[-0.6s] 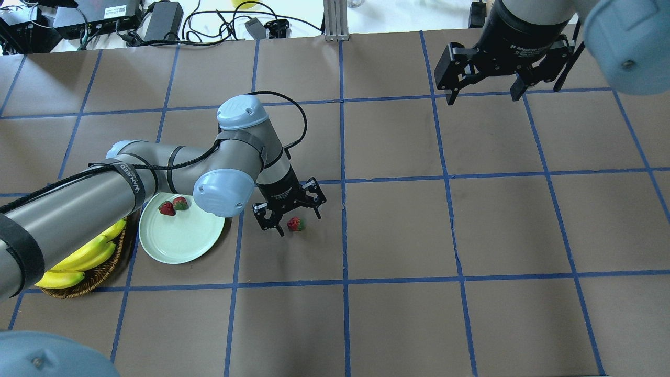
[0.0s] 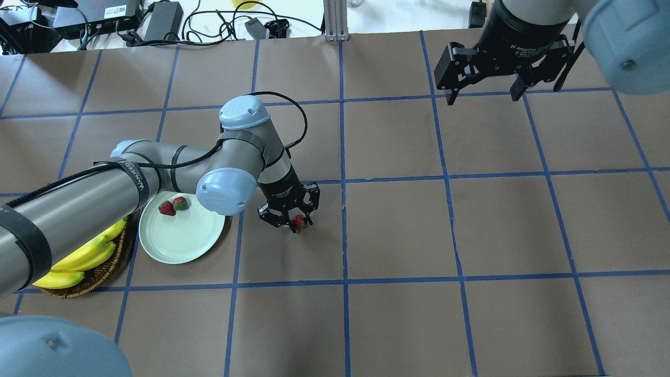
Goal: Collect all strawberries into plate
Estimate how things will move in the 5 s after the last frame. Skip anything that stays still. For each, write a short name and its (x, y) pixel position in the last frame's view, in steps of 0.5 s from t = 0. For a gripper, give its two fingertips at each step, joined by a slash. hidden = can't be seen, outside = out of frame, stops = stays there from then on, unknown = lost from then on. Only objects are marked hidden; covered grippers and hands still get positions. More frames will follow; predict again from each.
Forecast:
red strawberry: (298, 222) (258, 205) (218, 188) (190, 192) (187, 201) stops
robot's left gripper: (291, 230)/(312, 220) (289, 204)/(301, 197) (221, 174)/(234, 169) (185, 201)/(199, 197) (175, 204)/(199, 197) (157, 154)/(198, 141) (127, 113)/(176, 104) (98, 104)/(154, 101) (105, 111)/(161, 107) (137, 111)/(191, 109) (149, 113)/(202, 110)

